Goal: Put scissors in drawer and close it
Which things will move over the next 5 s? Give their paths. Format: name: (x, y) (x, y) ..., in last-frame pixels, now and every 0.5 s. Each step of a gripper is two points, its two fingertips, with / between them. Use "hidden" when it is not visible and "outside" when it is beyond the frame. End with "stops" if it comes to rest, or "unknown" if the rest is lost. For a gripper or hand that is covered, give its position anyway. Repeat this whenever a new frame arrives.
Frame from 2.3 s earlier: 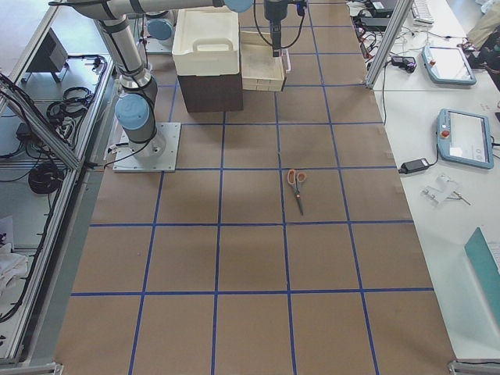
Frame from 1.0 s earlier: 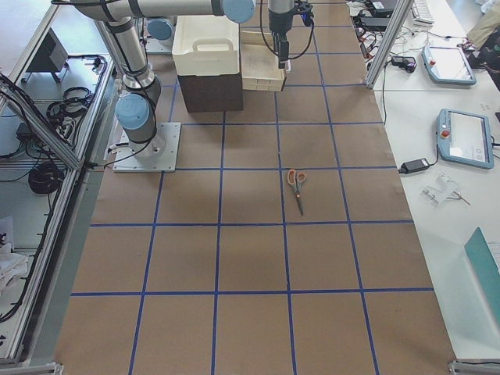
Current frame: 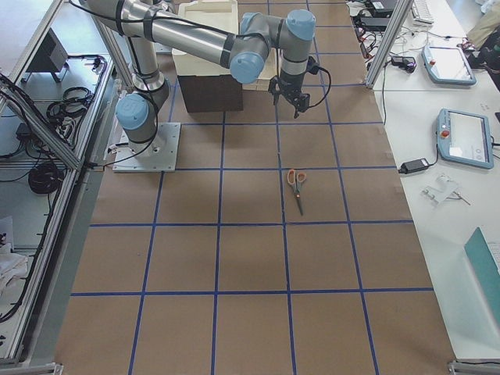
orange-handled scissors: (297, 187) (297, 187) (297, 187) (297, 187) (297, 187) (297, 187) (298, 175) (300, 161) (297, 138) (285, 99) (273, 60)
robot's right gripper: (277, 107)/(296, 119) (285, 153)/(307, 162) (287, 182)/(310, 186) (285, 189)/(307, 190) (285, 191)/(305, 191) (289, 192)/(300, 192) (292, 192)/(300, 192) (299, 184)/(307, 183) (296, 139)/(304, 138) (282, 85)/(290, 84) (270, 56)/(277, 55)

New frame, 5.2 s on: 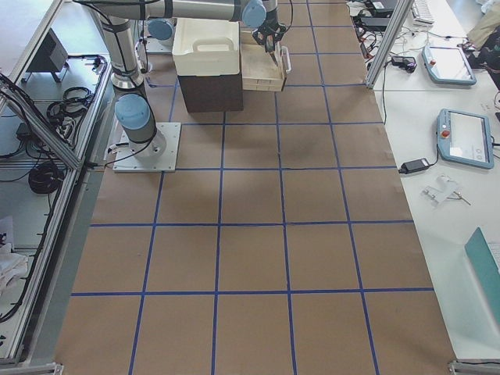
orange-handled scissors: (269, 45) (264, 49) (263, 51) (263, 52) (263, 54) (263, 56) stops
robot's right gripper: (267, 52)/(274, 51) (262, 54)/(268, 52) (261, 55)/(267, 54) (261, 55)/(267, 54) (260, 55)/(266, 54) (257, 57)/(267, 55) (257, 54)/(276, 50) (270, 46)/(291, 43) (277, 43)/(299, 42) (274, 42)/(291, 48) (264, 38)/(273, 50)

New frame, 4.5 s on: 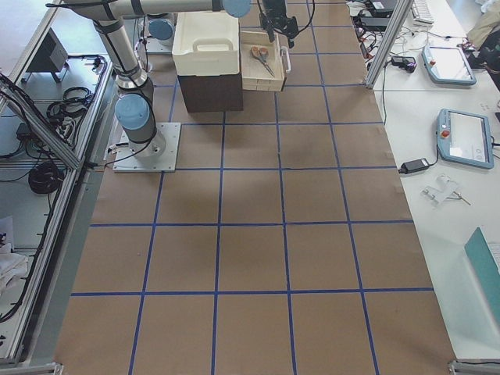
robot's left gripper: outside outside outside/(283, 9) (289, 14)/(291, 24) (293, 31)/(297, 42) (294, 46)/(297, 56) (292, 45)/(295, 56) (288, 45)/(291, 57) (286, 42)/(289, 54) (283, 42)/(286, 53) (280, 41)/(283, 52)
robot's right gripper: (273, 42)/(291, 48) (263, 38)/(272, 50) (253, 34)/(259, 48) (255, 33)/(257, 48) (261, 34)/(263, 48) (264, 33)/(267, 47) stops

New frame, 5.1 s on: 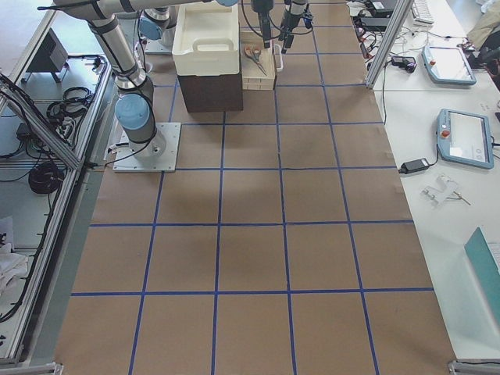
wooden drawer with white handle: (255, 60) (252, 60) (250, 60) (247, 60) (242, 60) (236, 59) (233, 59) (230, 59) (227, 59) stops
robot's left gripper: (281, 41)/(283, 52) (283, 45)/(286, 57) (277, 45)/(280, 57) (273, 44)/(275, 56) (267, 43)/(269, 55) (261, 44)/(263, 56) (257, 42)/(259, 56) (253, 42)/(255, 55) (250, 42)/(252, 56) stops

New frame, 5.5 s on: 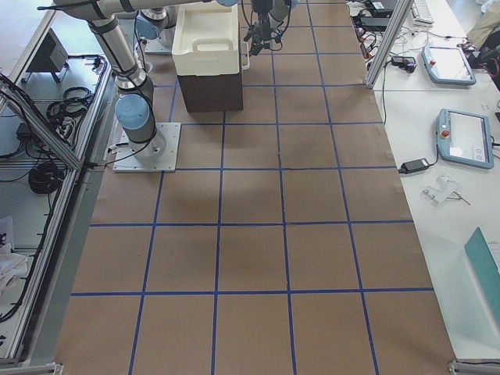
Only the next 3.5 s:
robot's left gripper: (245, 41)/(247, 56) (251, 38)/(254, 52) (273, 20)/(277, 32) outside outside outside outside outside

